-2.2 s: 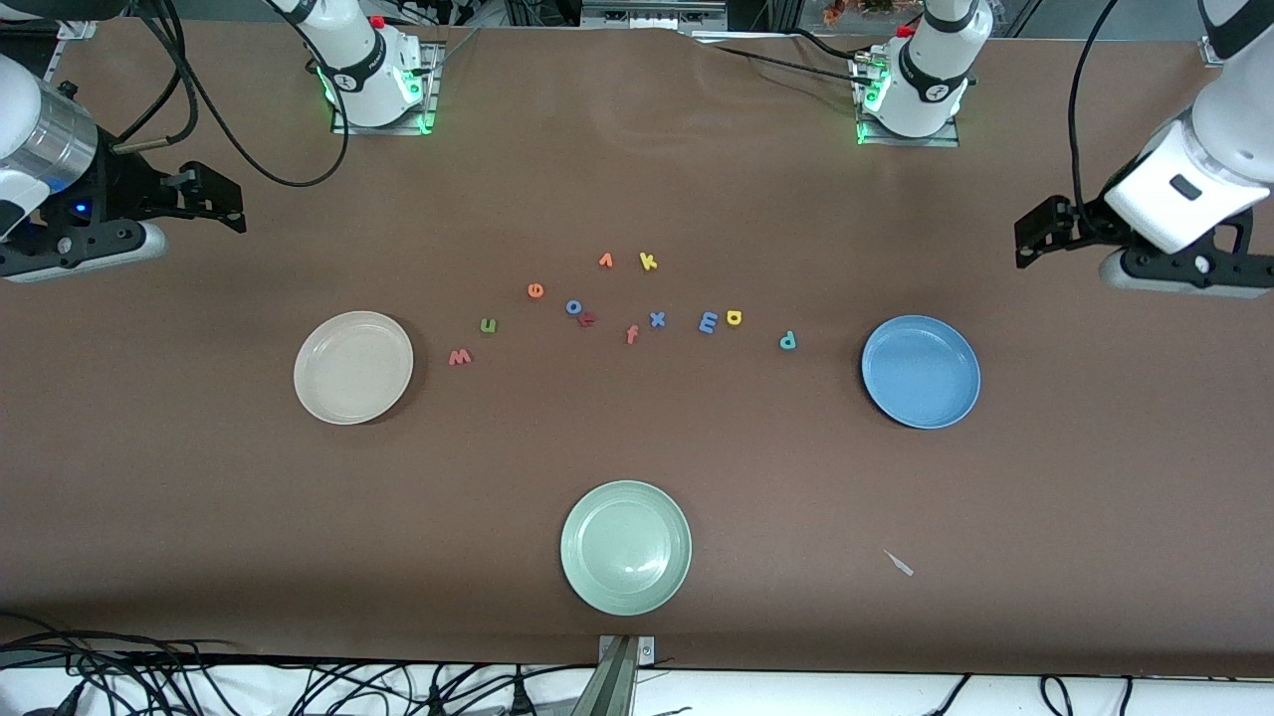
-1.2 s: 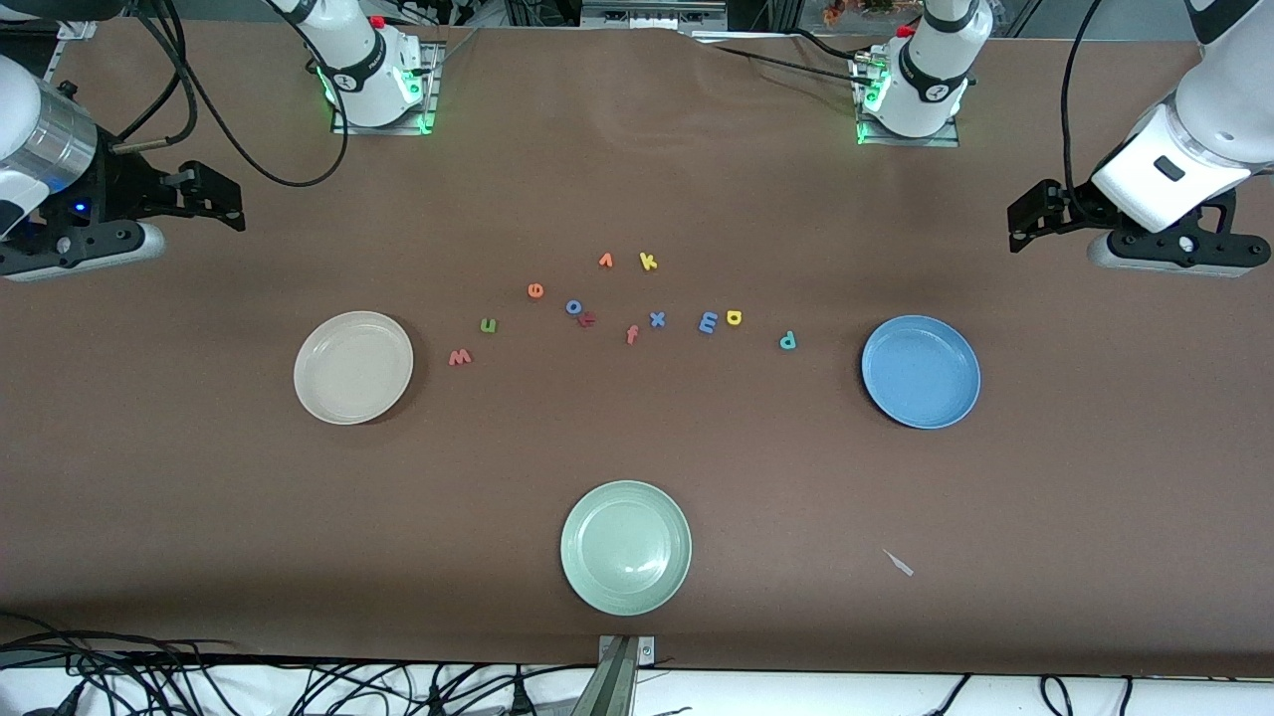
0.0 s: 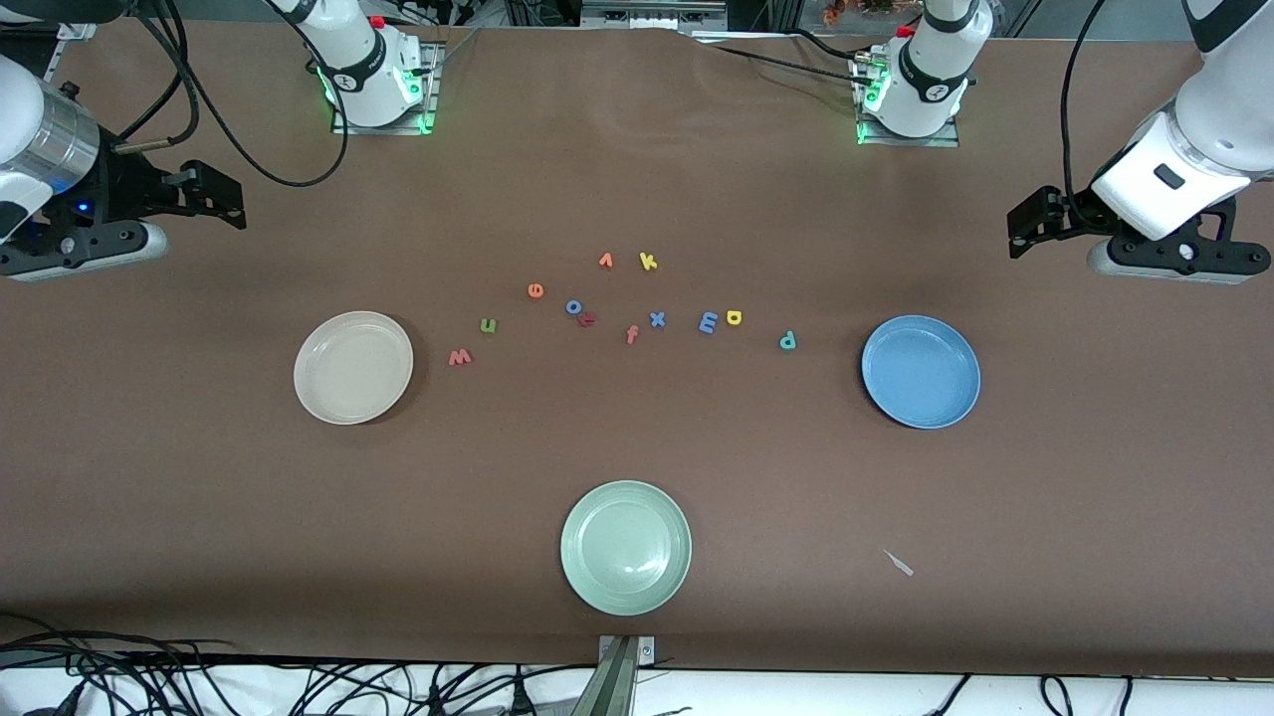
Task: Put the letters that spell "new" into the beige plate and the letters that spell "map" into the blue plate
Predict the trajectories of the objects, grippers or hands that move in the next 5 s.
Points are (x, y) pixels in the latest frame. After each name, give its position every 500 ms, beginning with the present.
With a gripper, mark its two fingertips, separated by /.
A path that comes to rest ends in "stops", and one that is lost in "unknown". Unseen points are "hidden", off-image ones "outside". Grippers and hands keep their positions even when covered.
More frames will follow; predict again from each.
robot's right gripper: (159, 237)/(240, 223) (160, 237)/(241, 222) (164, 237)/(245, 222) (167, 237)/(248, 222) (171, 238)/(251, 223) (179, 237)/(259, 222) (182, 237)/(261, 223) (184, 238)/(263, 224) (194, 246)/(272, 232) (337, 294)/(406, 284) (409, 324)/(466, 317)

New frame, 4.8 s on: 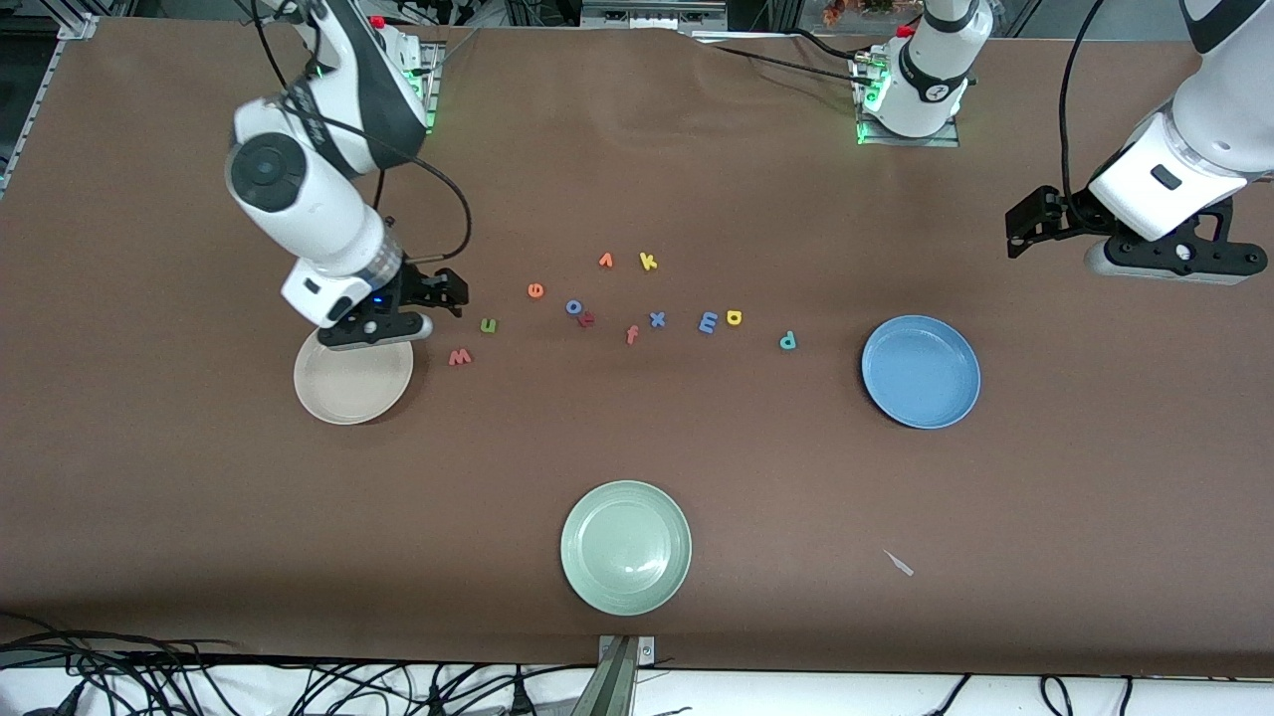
robot's left gripper: (1013, 249)/(1092, 256) (1013, 249)/(1092, 256) (1007, 243)/(1086, 250) (1005, 241)/(1084, 248) (1000, 239)/(1079, 247) (904, 255)/(969, 277) (787, 285)/(833, 321) (736, 303)/(770, 339) (726, 298)/(753, 329) (731, 311)/(745, 329) (751, 318)/(761, 331)
robot's right gripper: (393, 320)/(454, 312) (422, 343)/(476, 336) (433, 362)/(484, 354) (428, 364)/(479, 355) (425, 363)/(476, 356) (433, 363)/(472, 358) (443, 365)/(465, 361) (414, 368)/(438, 363) (347, 360)/(372, 354) (328, 357)/(352, 351) (362, 351)/(402, 343)

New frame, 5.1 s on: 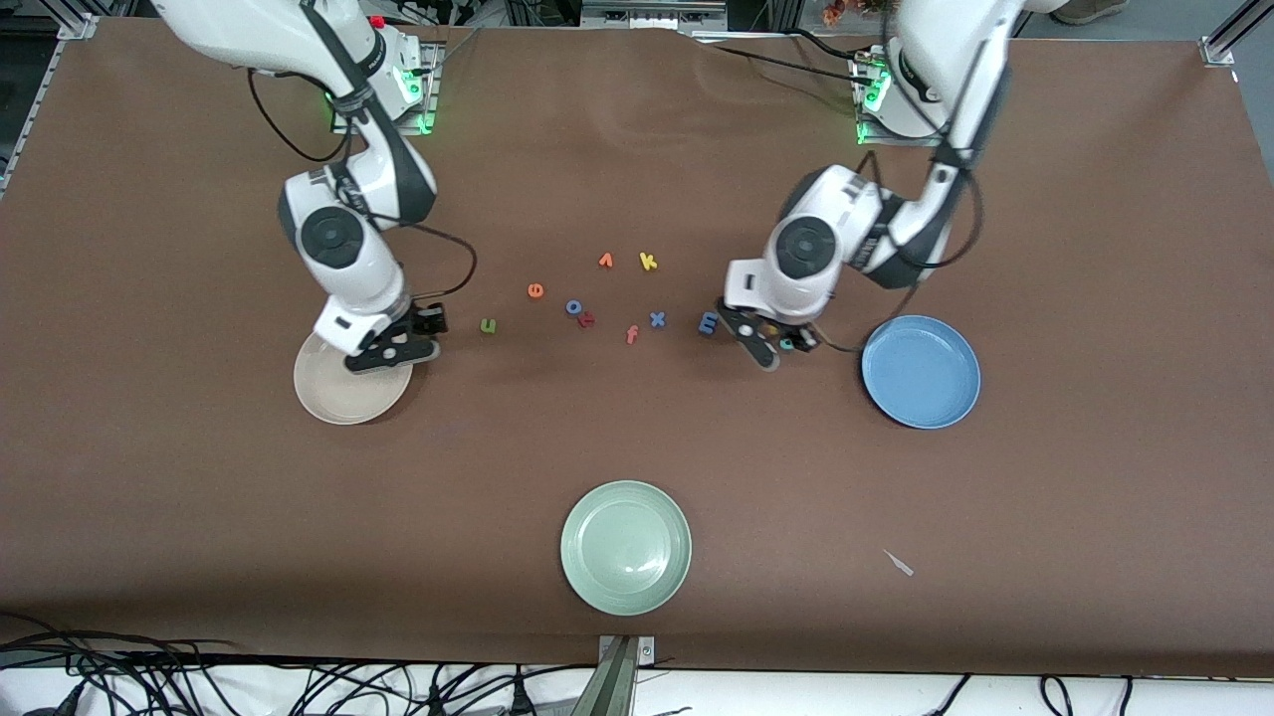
green letter n: (488, 324) hidden hidden hidden hidden hidden hidden hidden hidden hidden (372, 338)
teal letter p: (786, 340) (786, 340) (786, 340) (786, 340) hidden hidden hidden hidden hidden (896, 398) (896, 398)
robot's left gripper: (782, 322)/(793, 335) (902, 354)/(913, 369) (904, 353)/(933, 391) (826, 337)/(871, 367) (760, 317)/(811, 326) (759, 327)/(806, 333) (775, 339)/(799, 342) (808, 343)/(824, 345) (884, 359)/(908, 366) (781, 327)/(834, 337) (691, 306)/(742, 315)
robot's right gripper: (390, 345)/(431, 337) (453, 314)/(493, 311) (459, 311)/(499, 309) (466, 311)/(504, 309) (465, 318)/(500, 315) (475, 321)/(490, 320) (457, 332)/(472, 330) (362, 337)/(378, 334) (339, 328)/(372, 322) (402, 312)/(443, 308) (486, 274)/(526, 274)

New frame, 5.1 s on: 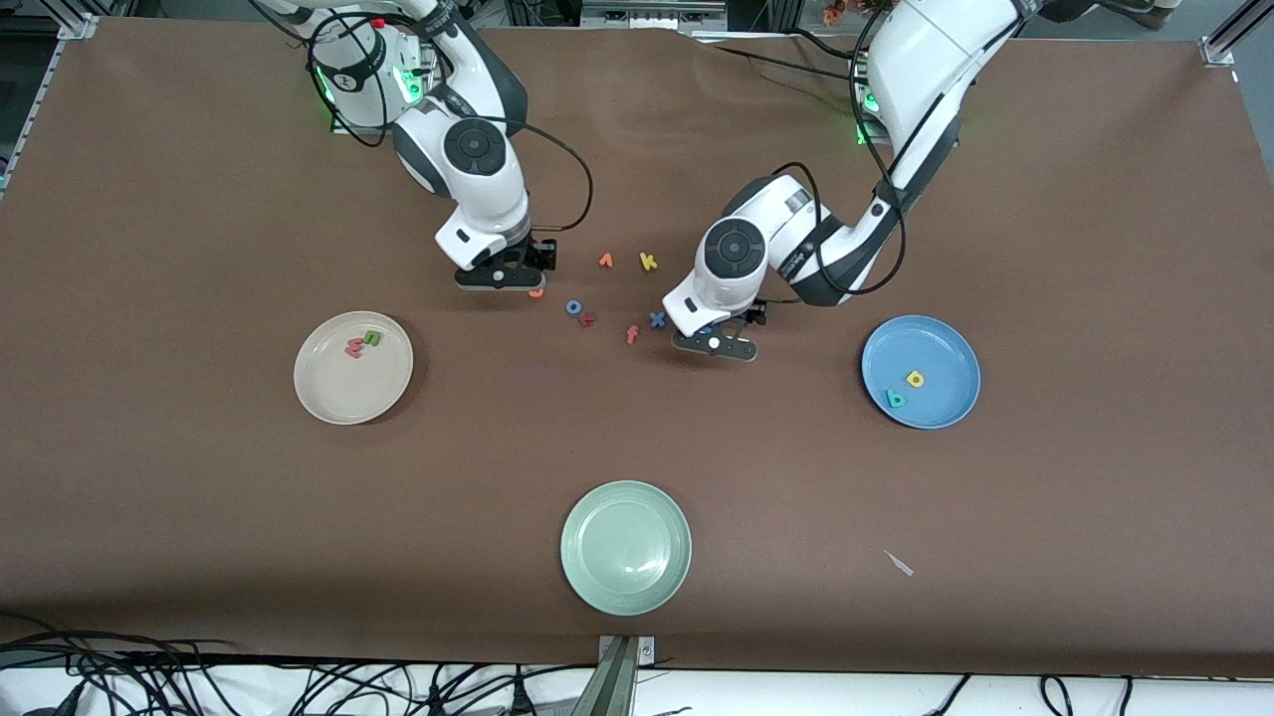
orange letter e: (535, 290) (535, 290) hidden hidden hidden hidden hidden hidden (324, 358) stops
robot's left gripper: (694, 309)/(744, 318) (699, 315)/(745, 325) (709, 322)/(726, 326) (763, 338)/(777, 342) (877, 353)/(893, 360) (891, 352)/(936, 373) (936, 345)/(1005, 371) (1012, 312)/(1092, 328) (1030, 258)/(1110, 266) (1027, 260)/(1106, 268) (1022, 261)/(1100, 269)
robot's right gripper: (495, 273)/(535, 274) (517, 277)/(555, 278) (519, 286)/(552, 286) (524, 290)/(542, 290) (524, 294)/(539, 293) (445, 322)/(462, 320) (321, 342)/(338, 337) (308, 336)/(361, 324) (280, 318)/(347, 305) (251, 305)/(324, 291) (234, 296)/(309, 282)

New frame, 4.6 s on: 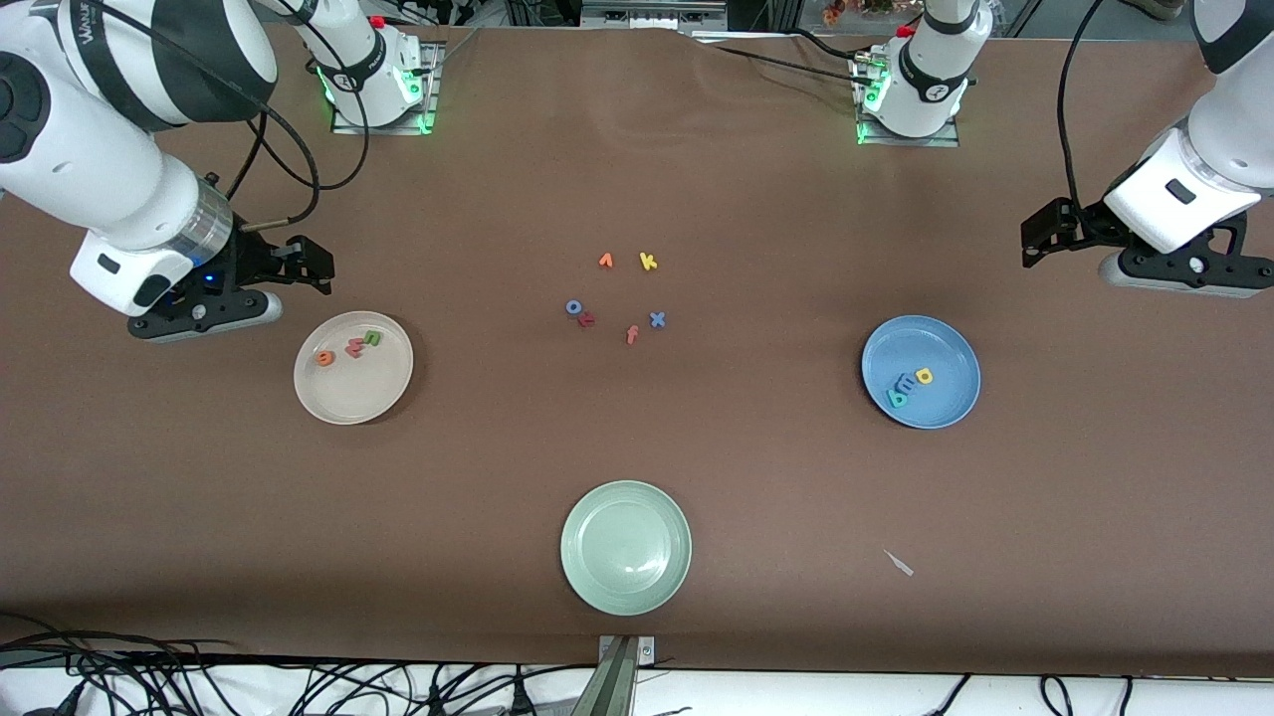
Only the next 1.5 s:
robot's left gripper: (1027, 259)/(1107, 267) (1014, 262)/(1092, 271) stops
robot's right gripper: (250, 303)/(324, 289) (227, 291)/(302, 278) (218, 279)/(293, 266) (190, 272)/(267, 262)

